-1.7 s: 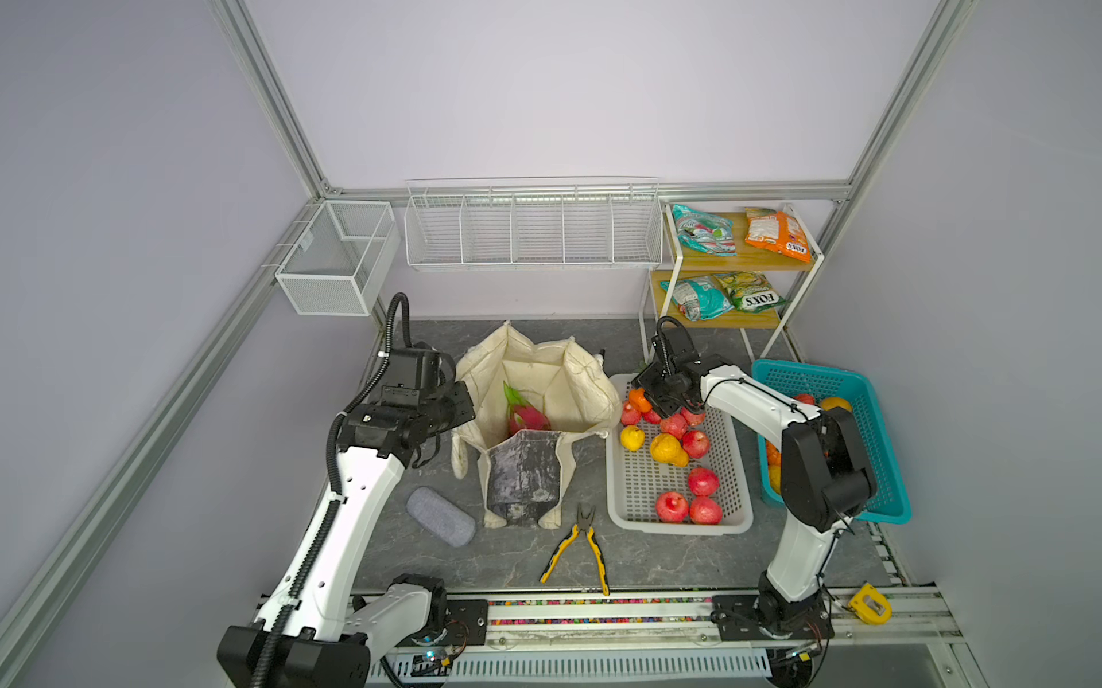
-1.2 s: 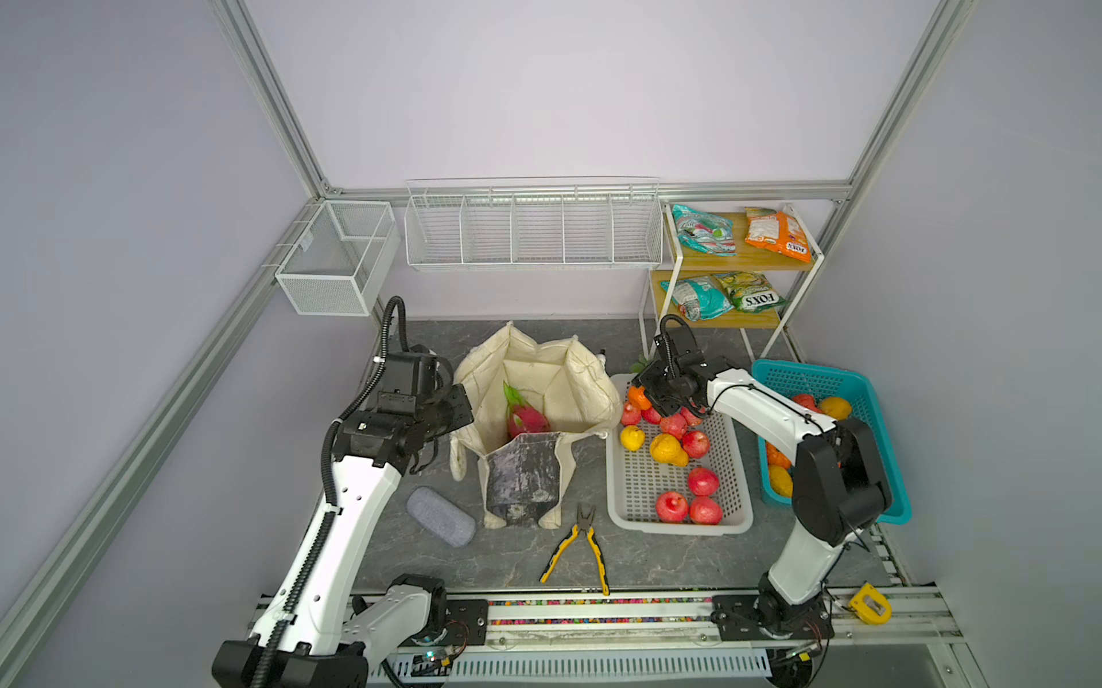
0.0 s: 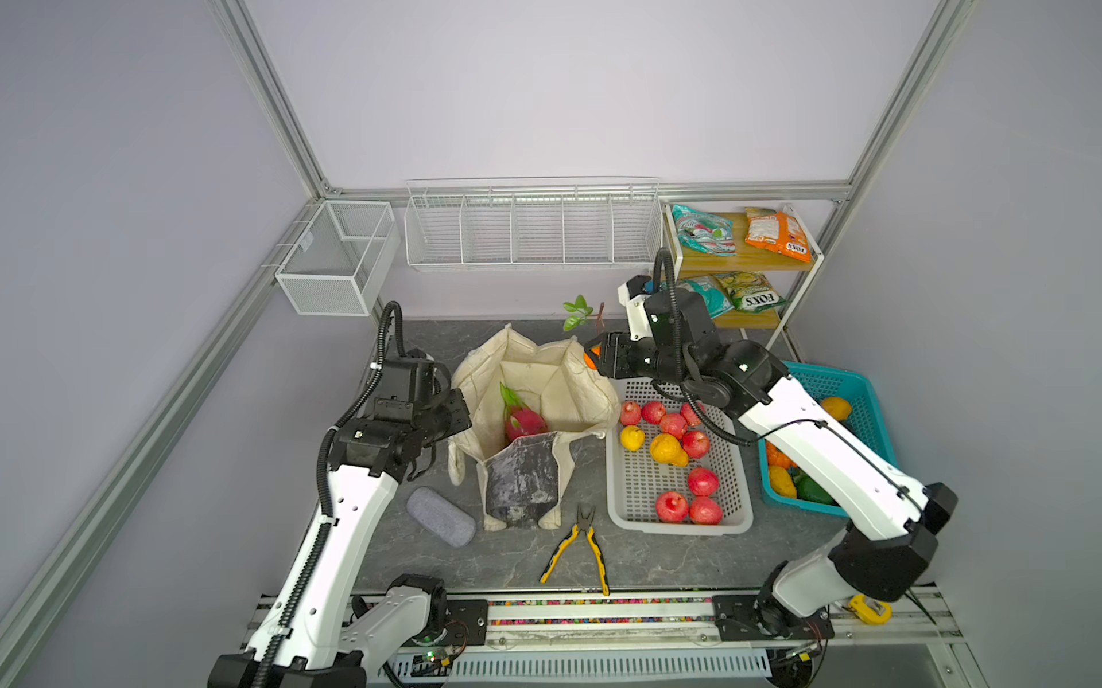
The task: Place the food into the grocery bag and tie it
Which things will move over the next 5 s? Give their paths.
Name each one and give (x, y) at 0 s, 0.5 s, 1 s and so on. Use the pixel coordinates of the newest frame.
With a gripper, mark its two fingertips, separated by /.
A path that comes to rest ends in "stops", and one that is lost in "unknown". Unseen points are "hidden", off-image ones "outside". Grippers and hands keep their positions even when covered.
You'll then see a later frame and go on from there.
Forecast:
orange with leafy stem: (594, 356) (561, 376) (543, 387) (528, 400) hidden hidden hidden hidden hidden hidden hidden
robot's right gripper: (587, 347)/(612, 346) (548, 374)/(569, 363) (533, 381)/(551, 364) (518, 400)/(534, 383) (511, 427)/(526, 411) (509, 439)/(524, 423) (506, 441)/(527, 421) (506, 439)/(531, 415) (504, 411)/(531, 385) (521, 353)/(554, 324) (608, 334)/(656, 323)

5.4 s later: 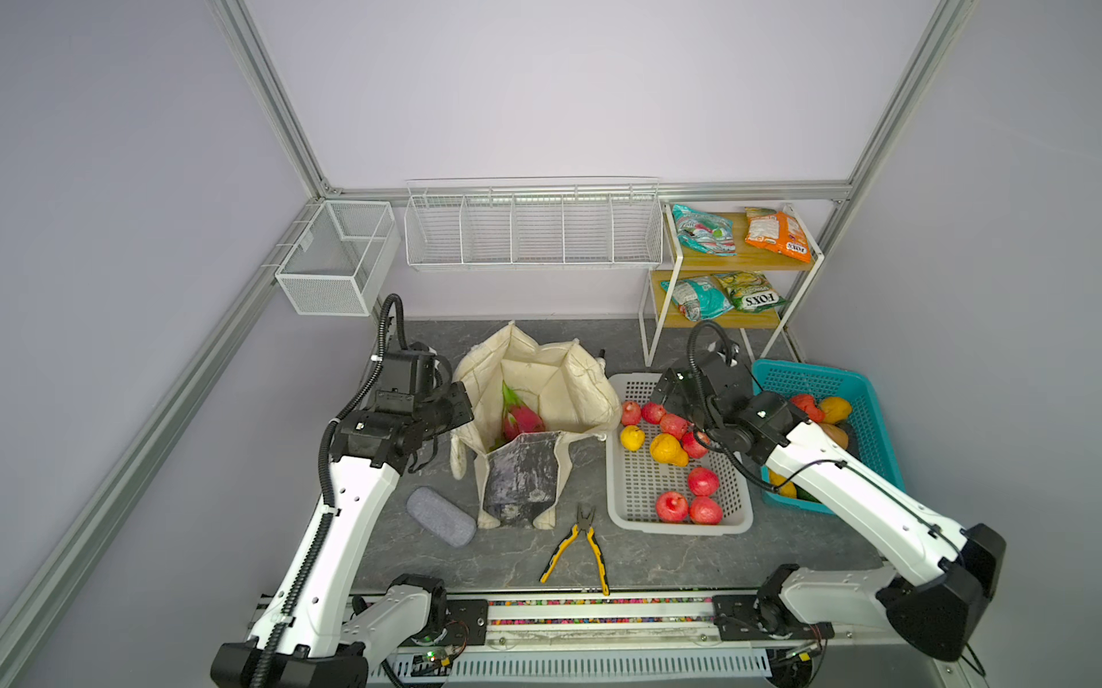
yellow pear: (668, 449) (668, 449) (668, 449) (668, 449) (668, 449) (667, 449) (668, 451) (671, 455) (672, 441) (672, 420) (651, 390)
robot's right gripper: (661, 380)/(704, 401) (682, 416)/(695, 455) (667, 413)/(674, 455) (665, 422)/(673, 463) (663, 428)/(670, 467) (656, 433)/(664, 473) (661, 438)/(666, 468) (666, 442)/(671, 467) (666, 427)/(672, 451) (665, 405)/(674, 430) (641, 375)/(659, 398)

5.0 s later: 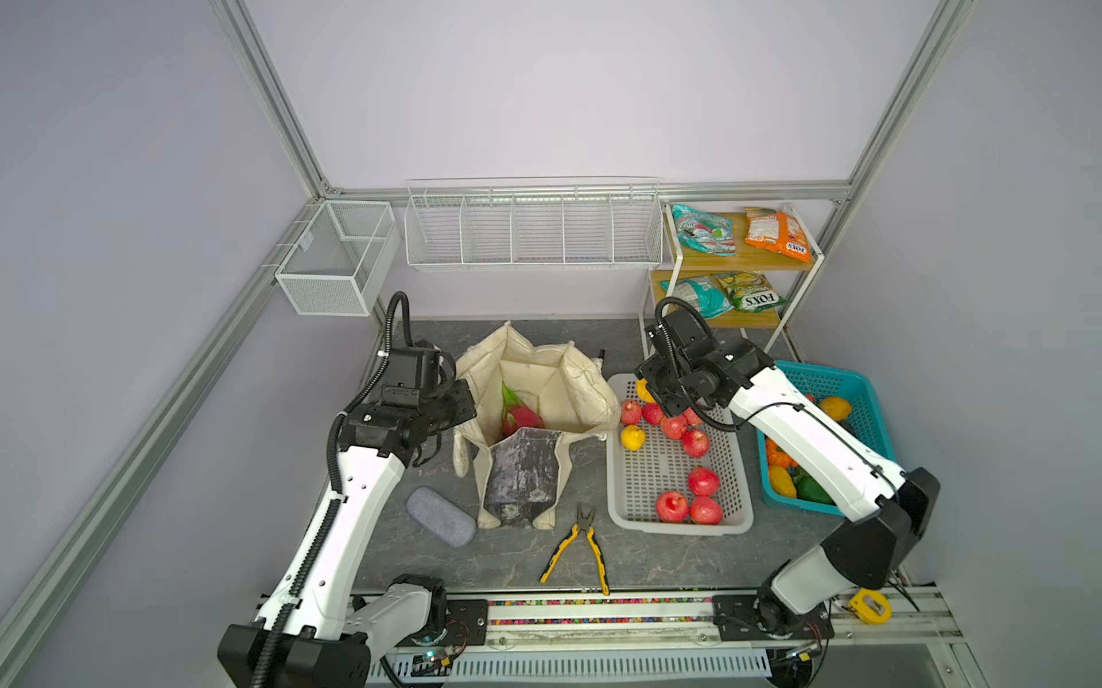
yellow pear: (651, 390) (575, 358) (546, 375) (530, 386) (516, 398) (509, 419) (511, 427) (510, 429) (507, 435) stops
robot's right gripper: (641, 375)/(659, 398) (562, 355)/(586, 360) (537, 393)/(553, 378) (526, 406)/(535, 384) (521, 418)/(528, 397) (515, 443)/(521, 421) (521, 452)/(528, 431) (522, 455)/(533, 424) (520, 435)/(534, 401) (515, 386)/(536, 349) (551, 324)/(591, 299)

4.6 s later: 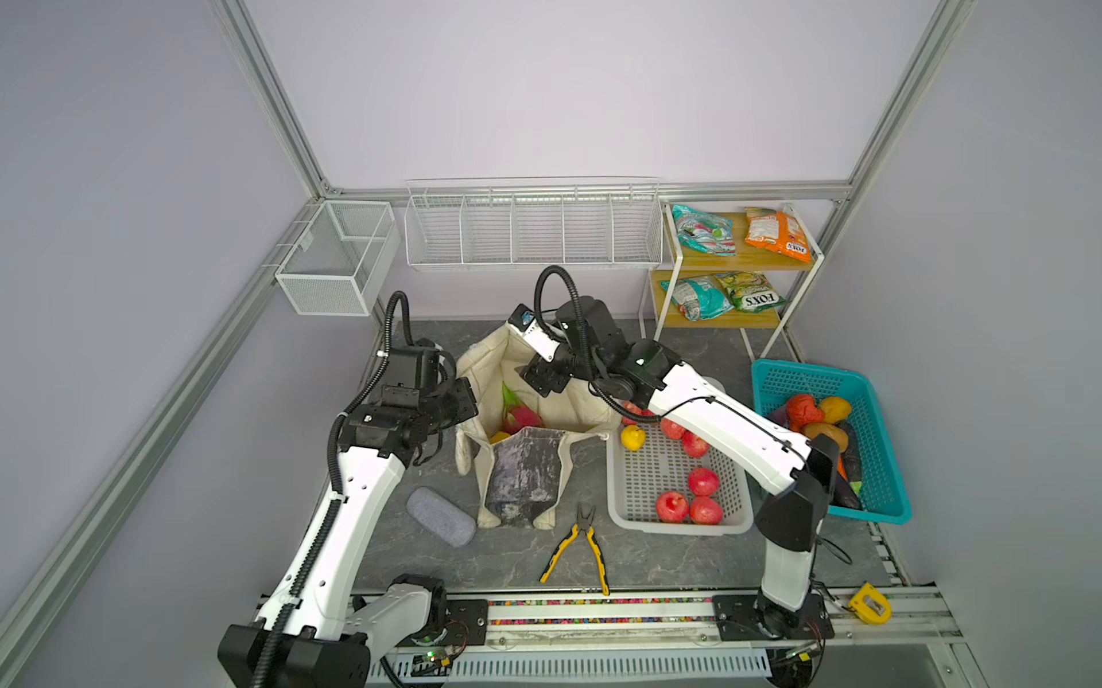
red apple: (703, 482) (703, 482) (703, 482) (703, 482) (703, 482) (703, 483) (703, 485) (701, 485) (698, 481) (696, 477) (680, 457)
robot's right gripper: (517, 369)/(542, 333) (563, 329)/(604, 307) (632, 353)/(676, 353) (680, 421)/(719, 443) (687, 444)/(722, 470) (684, 458)/(719, 483) (685, 471)/(720, 494) (682, 467)/(721, 492) (681, 470)/(713, 490) (685, 472)/(708, 486) (684, 465)/(707, 479)

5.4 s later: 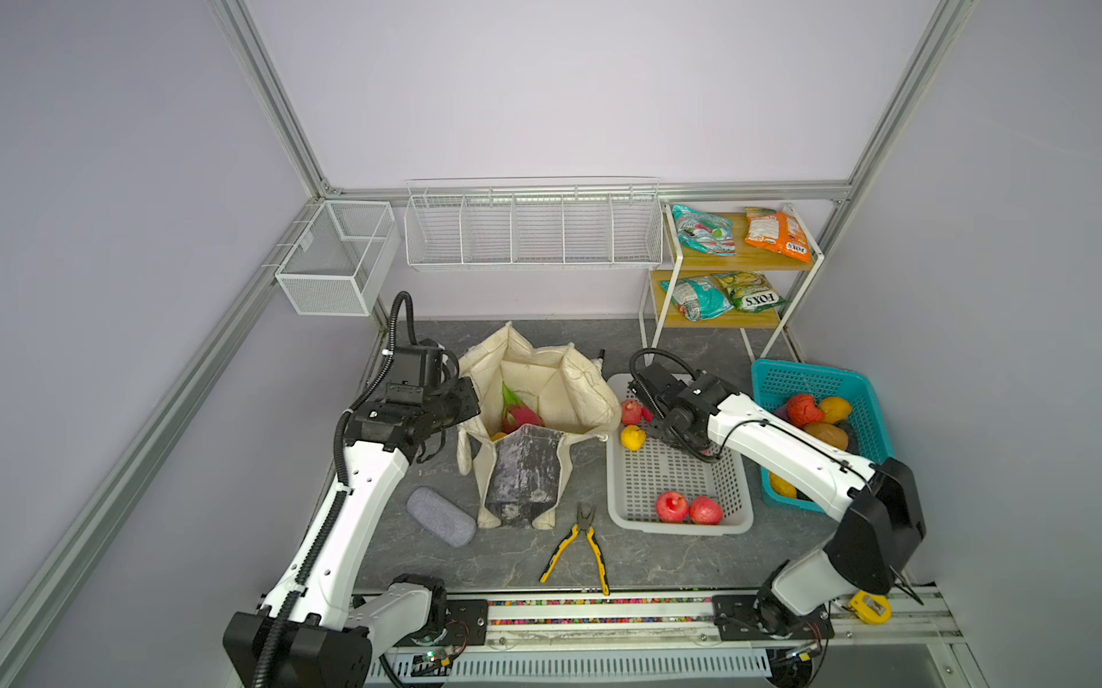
red apple: (659, 430) hidden hidden (523, 392) (519, 406) (515, 419) (515, 422) (515, 428) (515, 432) stops
robot's right gripper: (664, 428)/(689, 439) (610, 377)/(636, 380) (532, 388)/(551, 383) (513, 402)/(530, 393) (509, 434)/(525, 420) (520, 452)/(534, 437) (521, 454)/(536, 439) (523, 463)/(545, 441) (519, 442)/(543, 416) (584, 345)/(621, 326) (798, 358)/(835, 391)

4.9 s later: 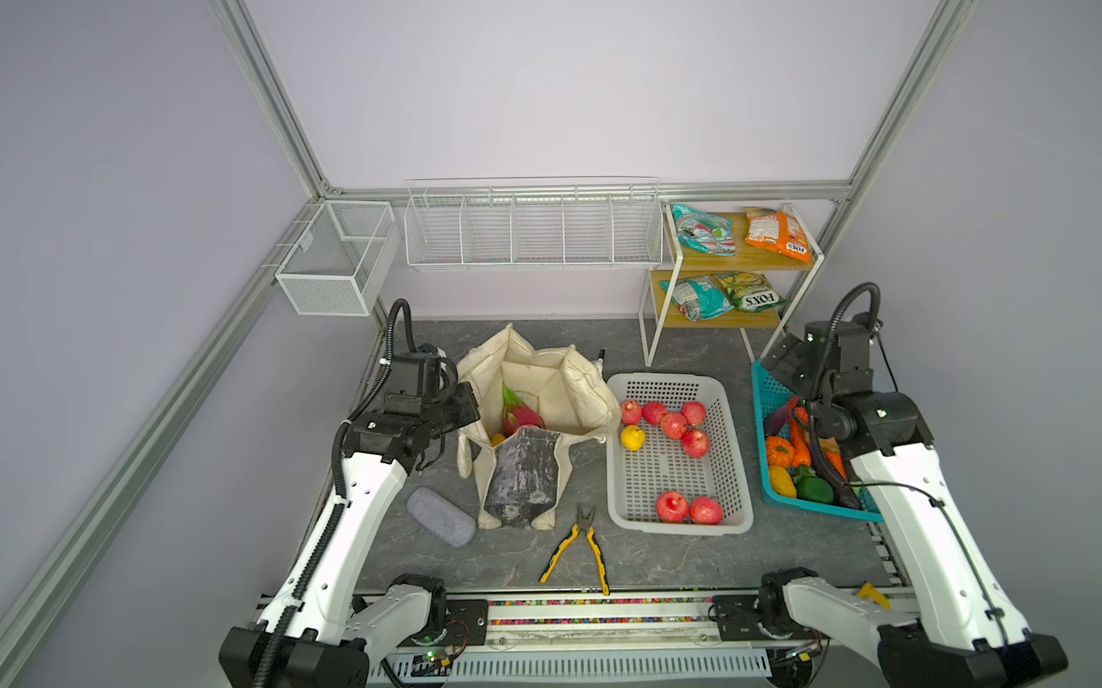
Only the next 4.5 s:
brown potato: (826, 437) (826, 437) (826, 437) (826, 437) (826, 436) (825, 435) (826, 434) (832, 430) (807, 413) (755, 421)
robot's right gripper: (781, 347)/(821, 376) (817, 398)/(841, 438) (814, 401)/(824, 446) (821, 406)/(824, 447) (831, 417)/(831, 457) (823, 425)/(822, 461) (827, 429)/(826, 451) (831, 423)/(830, 444) (826, 399)/(825, 422) (759, 407)/(768, 431)

